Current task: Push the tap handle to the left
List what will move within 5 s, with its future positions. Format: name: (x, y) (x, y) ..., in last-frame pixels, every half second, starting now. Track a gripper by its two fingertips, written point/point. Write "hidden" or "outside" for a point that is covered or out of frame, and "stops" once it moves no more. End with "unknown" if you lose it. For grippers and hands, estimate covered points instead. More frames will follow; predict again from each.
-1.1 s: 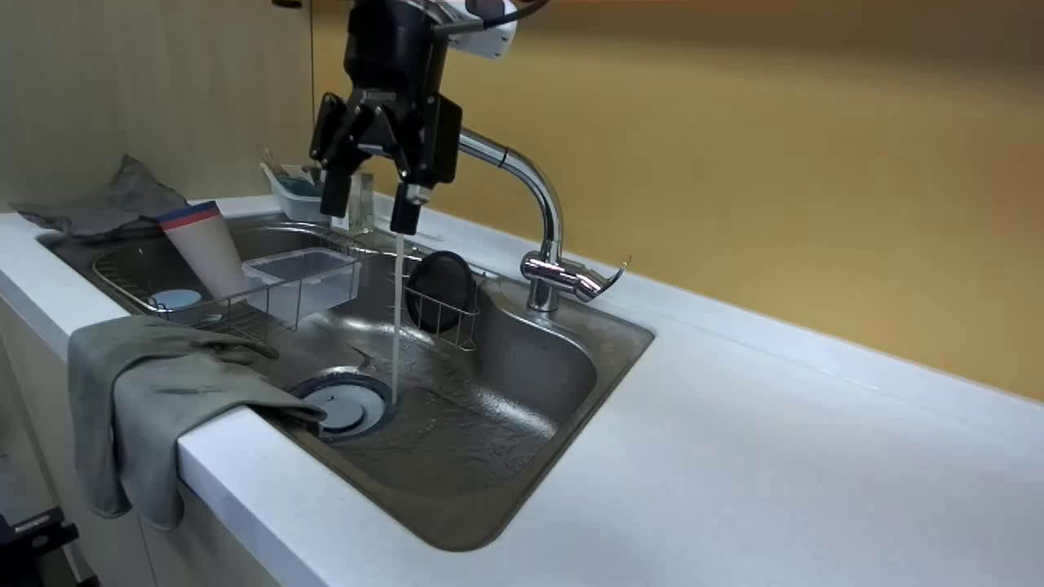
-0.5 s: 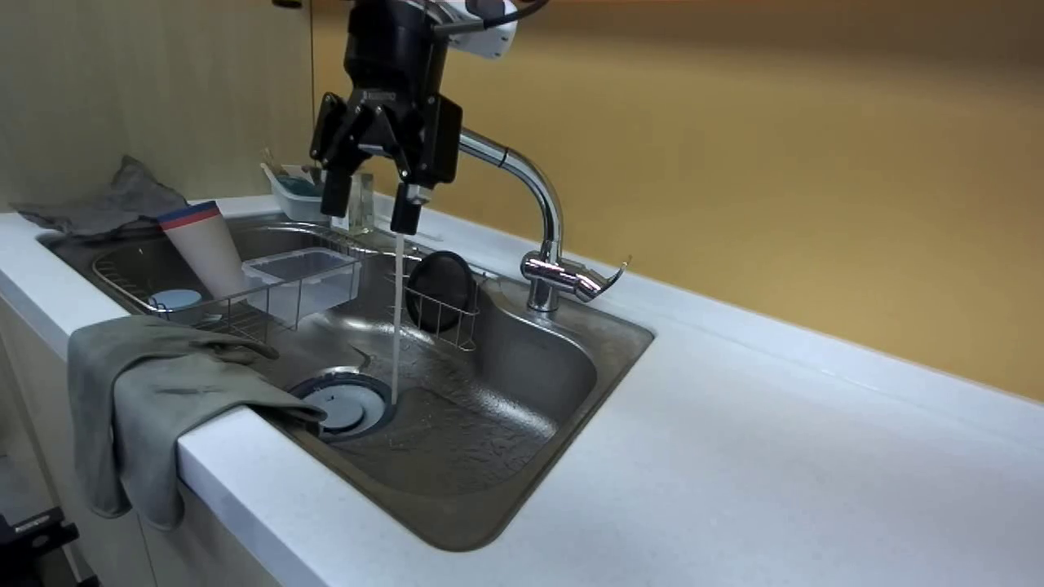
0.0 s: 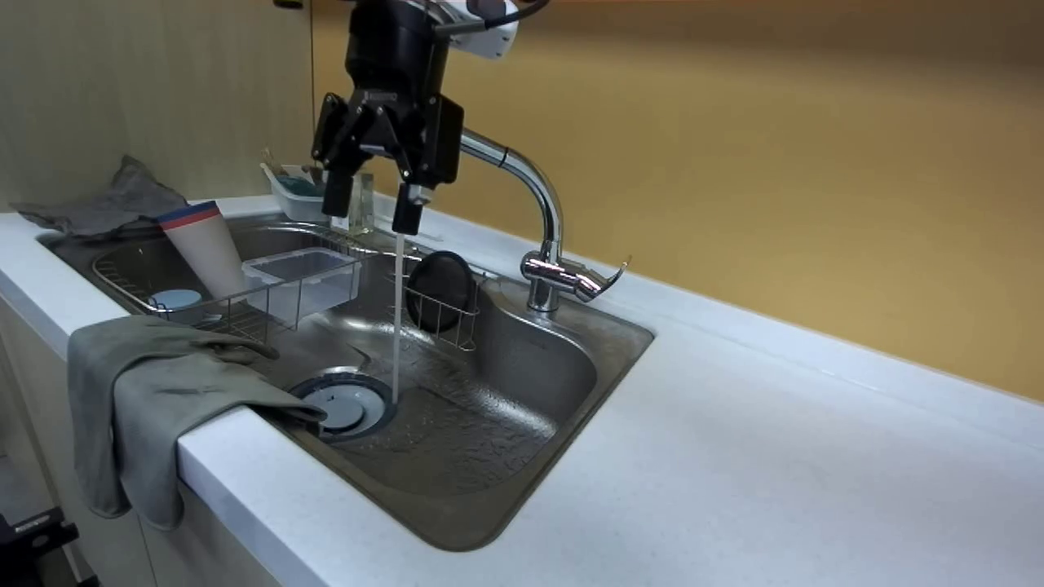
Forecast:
black robot gripper: (334, 215)/(405, 233) (440, 207)/(512, 222) (500, 200)/(569, 214) (539, 204)/(604, 220) (569, 221)/(629, 240) (592, 236)/(649, 257) (593, 242)/(645, 265) (590, 252)/(638, 283) (587, 246)/(631, 280) (578, 235)/(619, 272) (579, 227)/(621, 263)

